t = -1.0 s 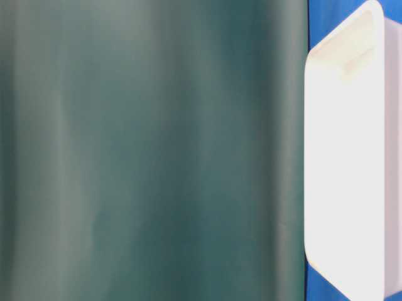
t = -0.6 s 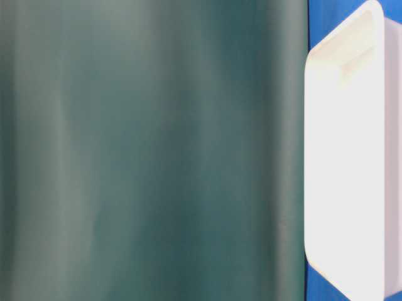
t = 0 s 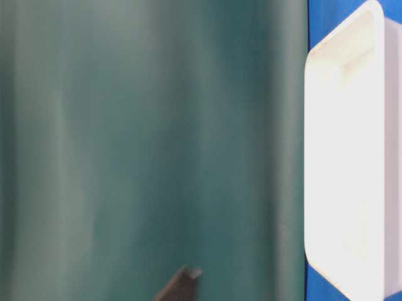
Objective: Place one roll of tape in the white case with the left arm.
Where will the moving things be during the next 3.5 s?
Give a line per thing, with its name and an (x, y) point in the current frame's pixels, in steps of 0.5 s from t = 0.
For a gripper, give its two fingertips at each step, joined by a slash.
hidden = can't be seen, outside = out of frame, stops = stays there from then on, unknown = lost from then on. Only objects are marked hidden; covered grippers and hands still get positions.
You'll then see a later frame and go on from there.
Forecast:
red tape roll: hidden hidden hidden hidden (374, 168) (313, 187) (344, 178) (358, 174)
black and white gripper: outside outside outside outside outside (335, 182)/(328, 182) (360, 169)/(353, 170) (352, 161)/(343, 161)

